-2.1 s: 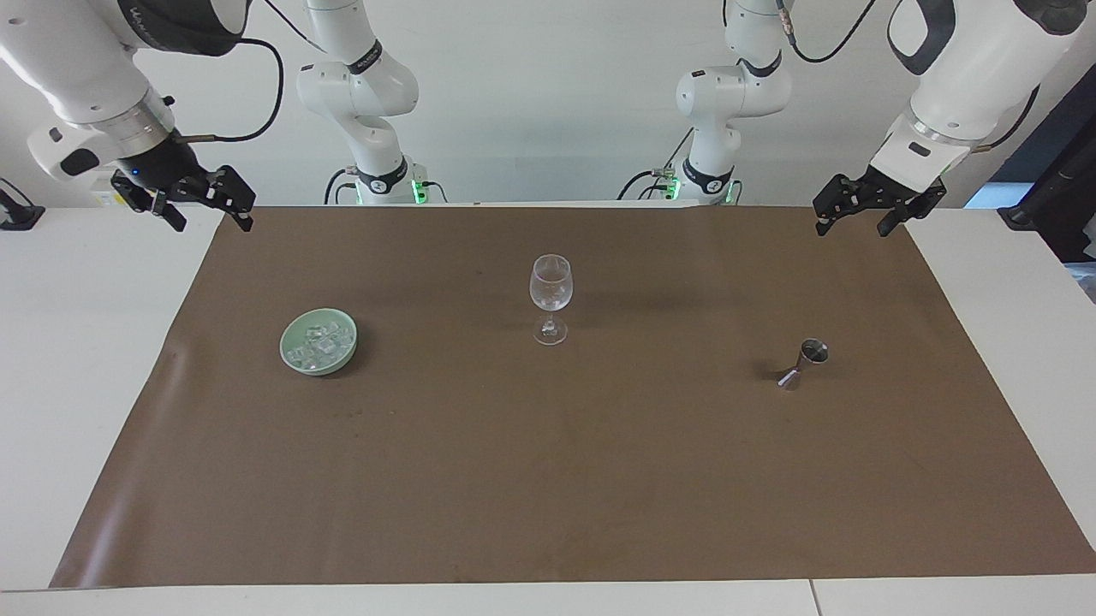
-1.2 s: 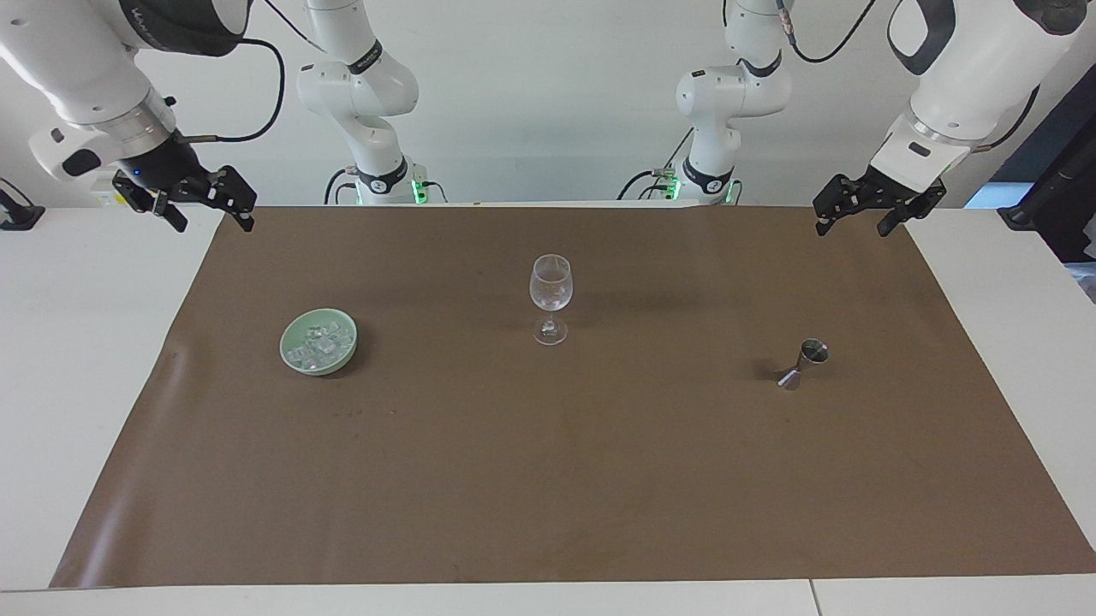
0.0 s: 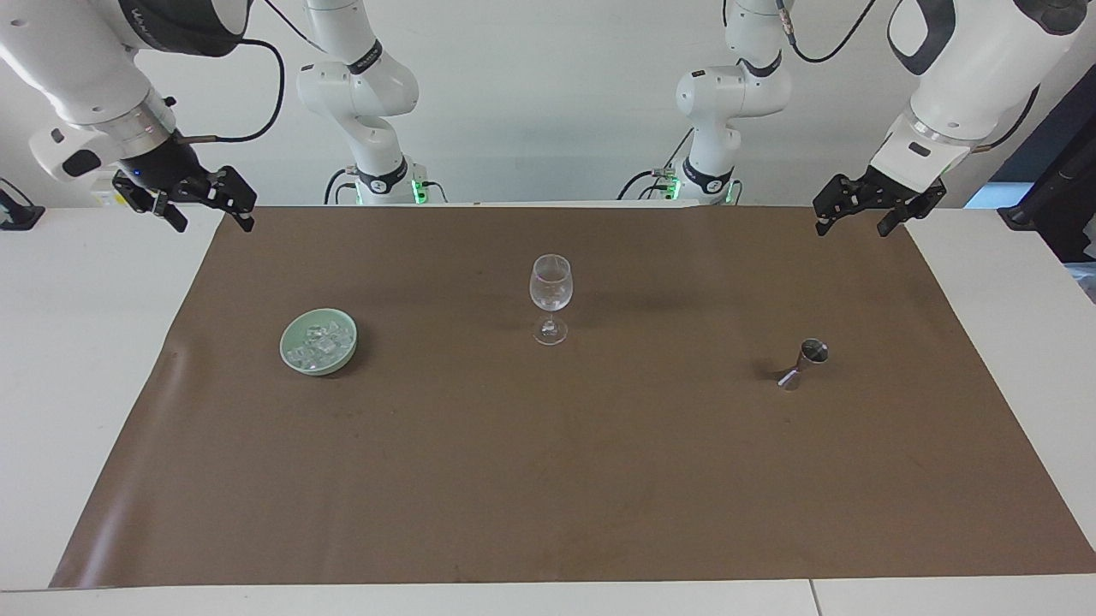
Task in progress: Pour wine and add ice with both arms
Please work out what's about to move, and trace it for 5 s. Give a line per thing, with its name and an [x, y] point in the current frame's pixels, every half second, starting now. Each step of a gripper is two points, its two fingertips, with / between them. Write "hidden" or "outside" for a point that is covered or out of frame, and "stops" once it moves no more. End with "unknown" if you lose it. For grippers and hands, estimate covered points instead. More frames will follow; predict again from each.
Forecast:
robot's left gripper: [824, 231]/[881, 231] [824, 231]/[881, 231] [824, 231]/[881, 231] [826, 237]/[883, 237] [849, 294]/[903, 292] [859, 350]/[887, 324] [884, 403]/[879, 357] [877, 399]/[861, 353] [838, 385]/[817, 342] [824, 379]/[797, 340] [818, 382]/[786, 345]

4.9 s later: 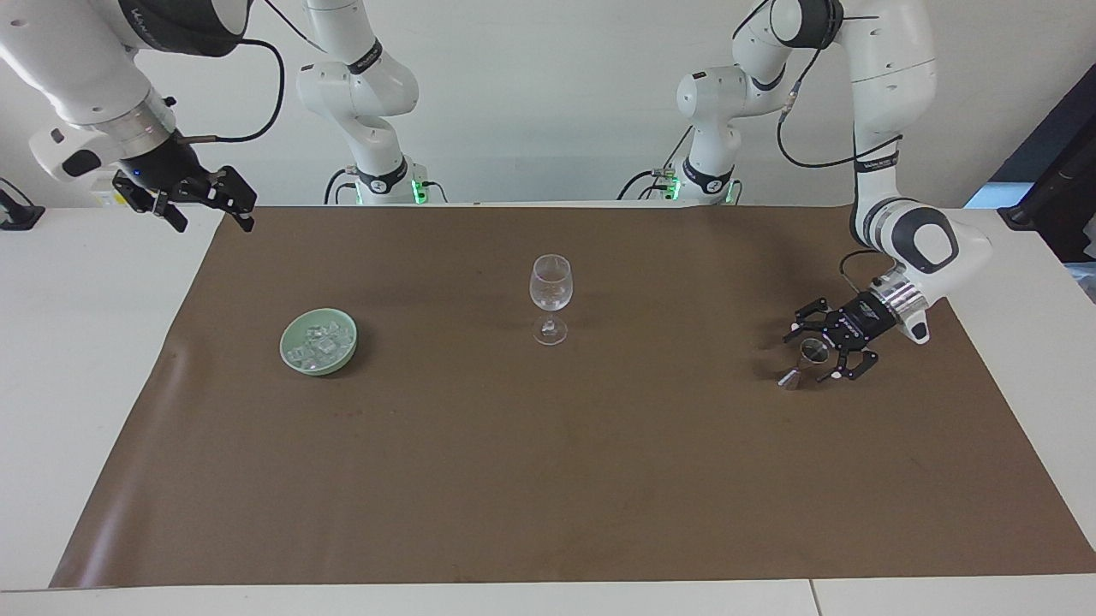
steel jigger: [803, 364] [803, 364] [803, 364] [809, 358] [787, 325] [741, 280] [664, 270] [619, 264] [594, 269] stops
robot's left gripper: [819, 381]/[787, 344] [811, 387]/[778, 351] [801, 382]/[785, 366] [809, 377]/[800, 369] [794, 350]/[785, 341] [736, 297]/[729, 287] [656, 284]/[652, 274] [619, 280]/[615, 270] [593, 285]/[591, 277] [592, 285]/[593, 277] [598, 281]/[600, 273]
robot's right gripper: [185, 227]/[247, 227] [185, 227]/[247, 227] [185, 227]/[247, 227] [185, 227]/[247, 227] [185, 227]/[247, 227] [185, 227]/[247, 227] [185, 227]/[247, 227] [184, 227]/[247, 227] [190, 236]/[252, 236] [216, 262]/[274, 261] [260, 310]/[314, 306]

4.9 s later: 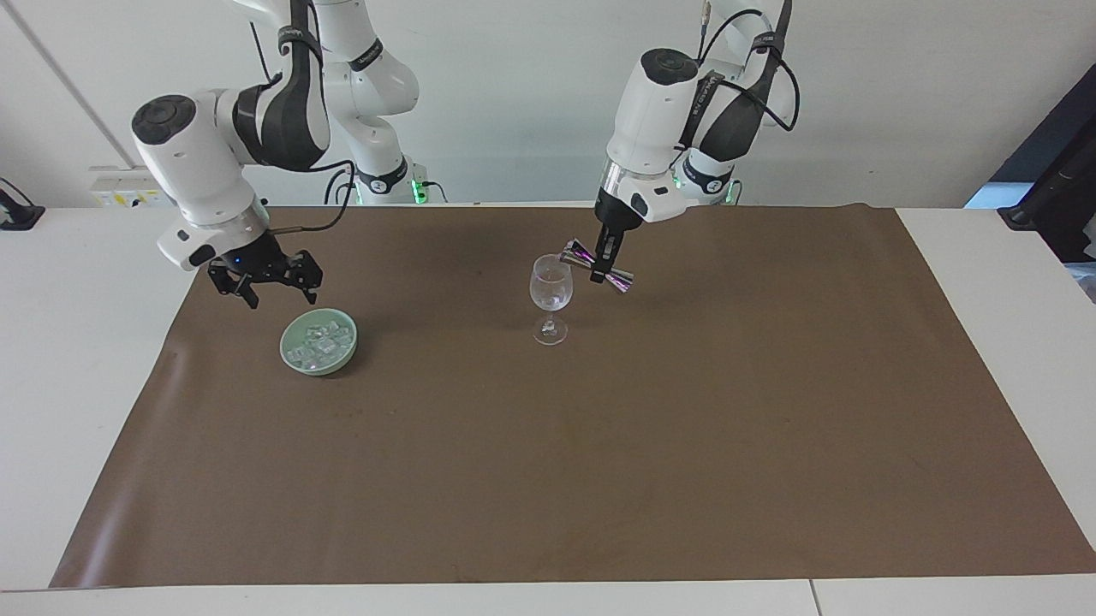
steel jigger: [598, 267] [595, 267] [593, 268] [587, 269] [585, 269] [581, 267] [603, 275] [678, 307] [778, 340] [810, 365] [821, 368]
robot's left gripper: [596, 281]/[598, 273] [595, 281]/[598, 274] [595, 282]/[600, 276] [587, 281]/[593, 276] [586, 281]/[592, 276] [581, 279]/[587, 273] [600, 289]/[602, 281] [680, 325]/[677, 316] [779, 353]/[773, 343] [812, 383]/[805, 373] [817, 384]/[809, 375]
robot's right gripper: [257, 304]/[311, 300] [283, 334]/[333, 328] [298, 344]/[338, 340] [304, 342]/[339, 339] stops

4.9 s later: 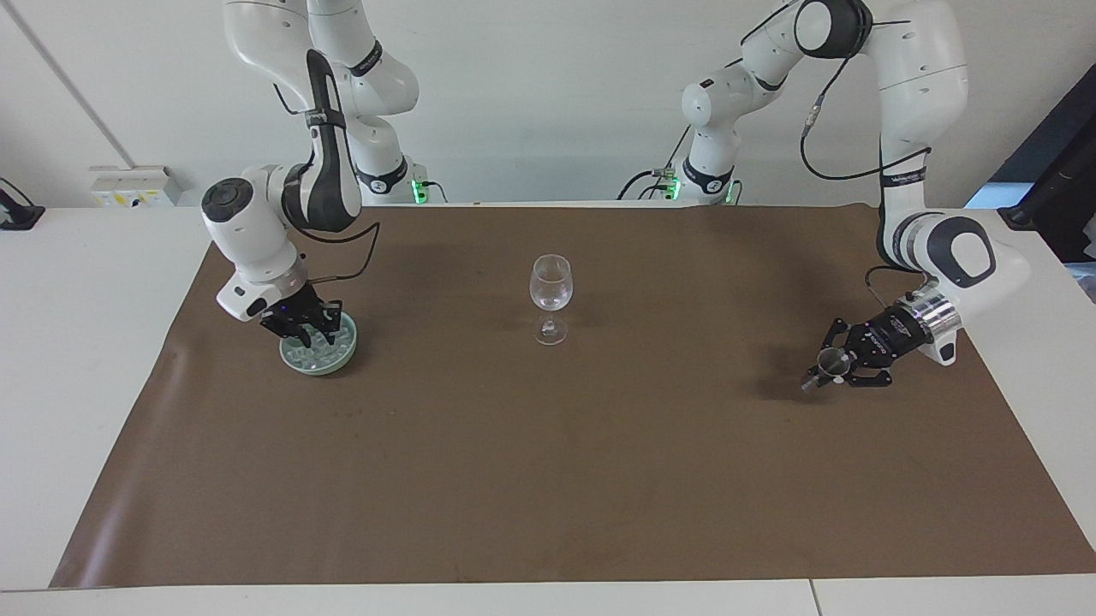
clear ice cube: [320, 337] [320, 337] [320, 337] [320, 337] [320, 335] [322, 310] [415, 270] [516, 249] [546, 256] [550, 260] [553, 267]
robot's left gripper: [821, 385]/[813, 376] [804, 379]/[796, 370] [810, 380]/[790, 359] [828, 377]/[793, 343] [828, 370]/[806, 337] [892, 361]/[885, 328] [871, 348]/[889, 319] [830, 302]/[875, 290] [810, 249]/[865, 249] [818, 226]/[875, 227] [818, 228]/[874, 228]
robot's right gripper: [309, 345]/[331, 342] [311, 345]/[330, 343] [313, 344]/[331, 342] [316, 344]/[329, 342] [316, 343]/[329, 341] [314, 321]/[328, 318] [396, 277]/[411, 274] [520, 242]/[535, 240] [543, 265]/[557, 264] stops

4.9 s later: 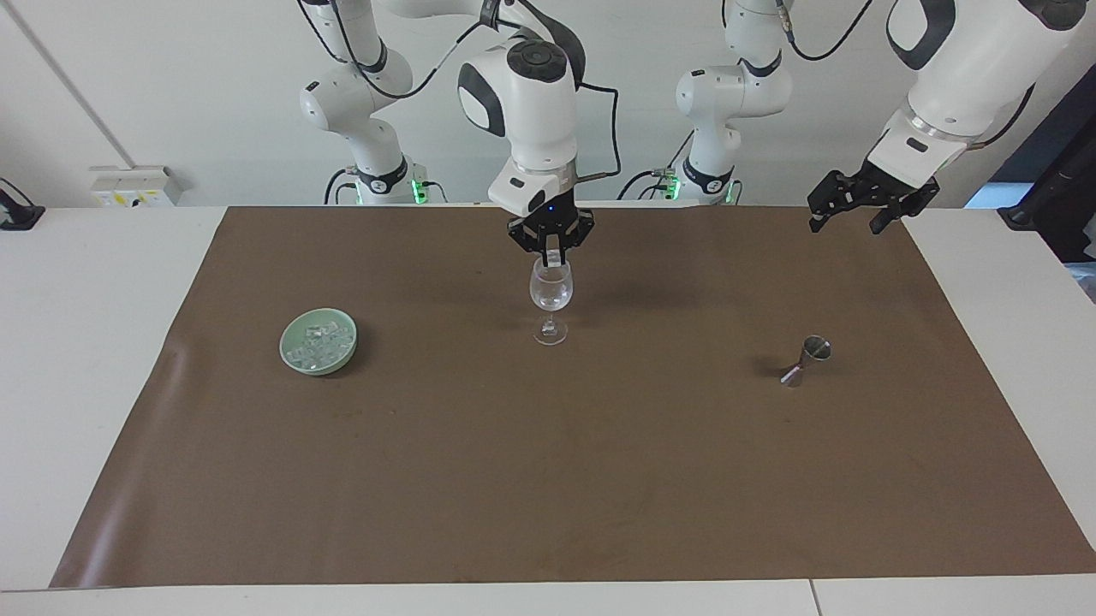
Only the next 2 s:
clear ice cube: [553, 258] [552, 293] stops
robot's right gripper: [547, 264]/[562, 262] [545, 262]/[564, 260] [417, 258]/[469, 260] [242, 226]/[303, 231] [192, 216]/[251, 220]

